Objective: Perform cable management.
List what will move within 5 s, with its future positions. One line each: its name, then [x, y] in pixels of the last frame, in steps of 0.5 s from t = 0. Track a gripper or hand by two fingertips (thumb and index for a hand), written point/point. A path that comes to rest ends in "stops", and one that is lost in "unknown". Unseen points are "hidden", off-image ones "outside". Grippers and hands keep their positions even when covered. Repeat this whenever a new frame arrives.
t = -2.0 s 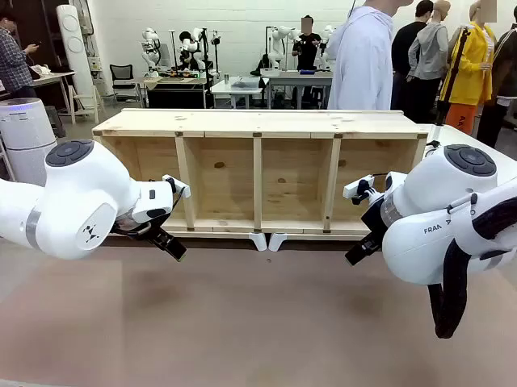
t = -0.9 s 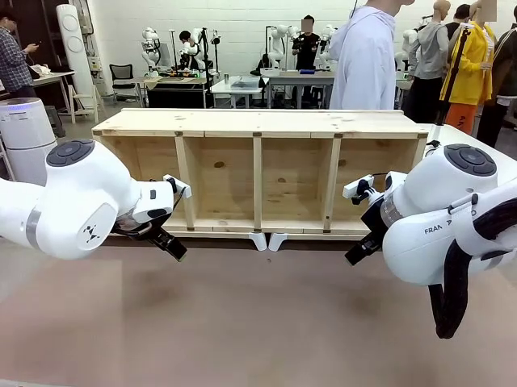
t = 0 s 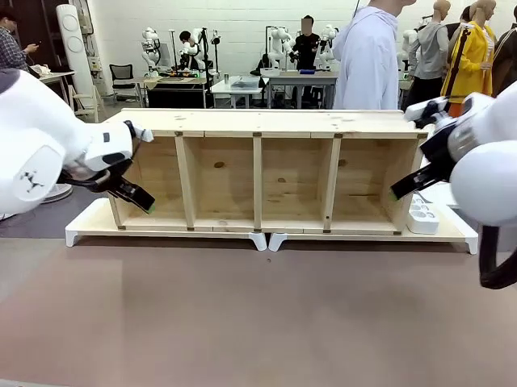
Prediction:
black power cable with plug: [441, 163] [441, 163] [441, 163] [441, 163] [441, 163] [436, 151] [427, 131] [347, 103] [163, 99] hidden hidden
hand on the left: outside outside outside outside outside [434, 112]/[436, 119] [430, 87]/[435, 93] [350, 98]/[357, 105] [172, 93]/[168, 98] outside outside
robot's left gripper: [150, 210]/[121, 195] [113, 179]/[78, 169] [81, 164]/[41, 156] [74, 164]/[34, 155] stops
robot's right gripper: [425, 183]/[392, 196] [477, 163]/[437, 176] [503, 161]/[459, 174] [508, 162]/[462, 175] stops

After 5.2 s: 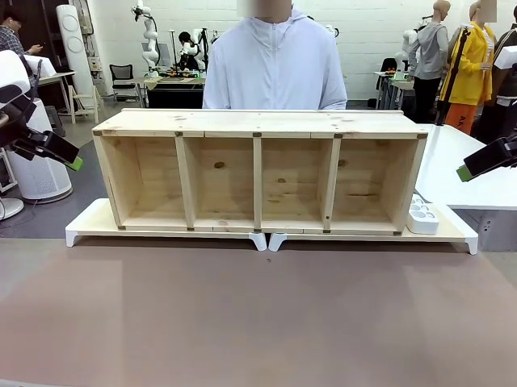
black power cable with plug: hidden hidden hidden hidden [190, 241] [184, 247] [176, 254] [168, 265] [162, 275] [158, 281] [158, 281]

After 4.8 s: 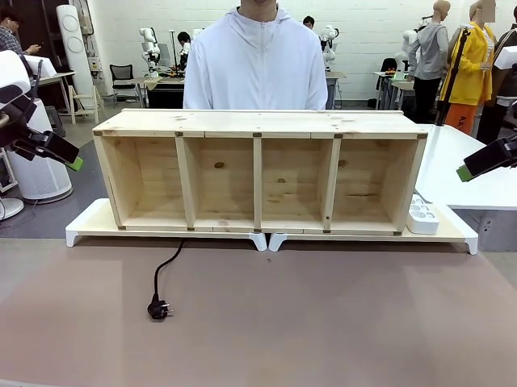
robot's right gripper: [508, 162]/[462, 175] [506, 162]/[461, 175] [420, 169]/[381, 185] [338, 187]/[298, 204] [278, 212]/[233, 218] [234, 247]/[188, 259] [206, 262]/[163, 272] [186, 269]/[143, 280] [185, 278]/[144, 289] [179, 284]/[138, 295] [180, 285]/[138, 296]

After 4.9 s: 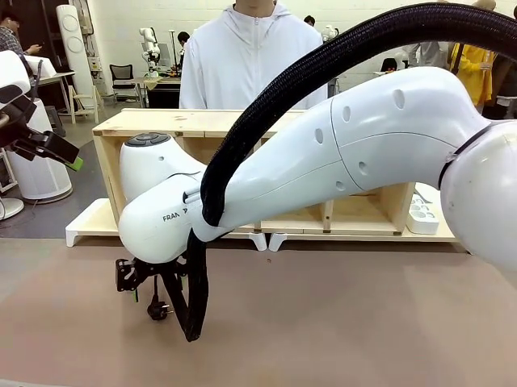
robot's right gripper: [180, 285]/[138, 296] [180, 285]/[138, 295] [180, 285]/[139, 295] [178, 285]/[137, 294] [177, 293]/[137, 302] [178, 290]/[138, 301] [181, 290]/[143, 300] [176, 294]/[153, 300] [167, 299]/[162, 300] stops

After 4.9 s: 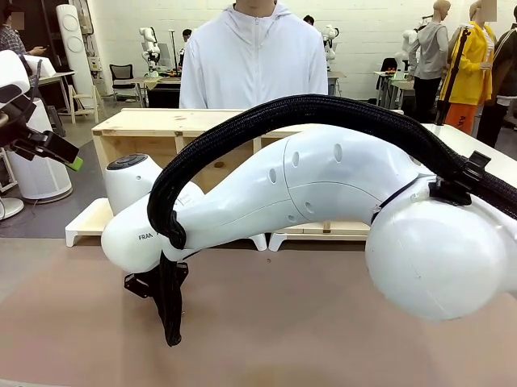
black power cable with plug: [165, 283] [165, 283] [165, 283] [170, 287] [190, 290] [223, 295] [251, 299] [266, 296] [281, 293] [305, 284] [334, 267]
robot's right gripper: [168, 301]/[163, 302] [168, 301]/[163, 302] [168, 301]/[163, 302] [172, 307]/[166, 309] [195, 312]/[189, 314] [239, 321]/[232, 322] [274, 334]/[268, 334] [278, 335]/[271, 334] [280, 334]/[273, 333] [338, 316]/[331, 315] [397, 298]/[389, 296]

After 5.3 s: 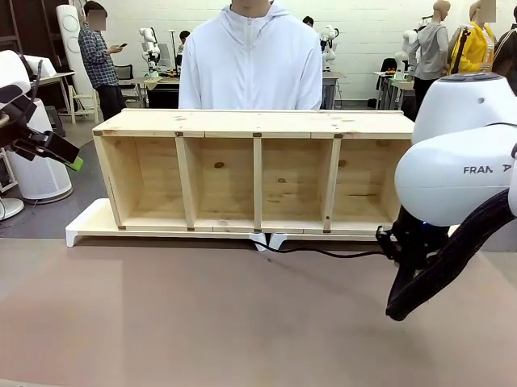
black power cable with plug: [343, 256] [359, 239] [364, 221] [363, 215] [365, 215] [370, 215] [372, 219] [372, 226] [372, 233] stops
robot's right gripper: [411, 277]/[404, 275] [444, 252]/[437, 251] [460, 220]/[453, 218] [461, 218]/[455, 216] [465, 216]/[458, 214] [475, 198]/[468, 197] [464, 185]/[457, 184] [449, 183]/[443, 182] stops

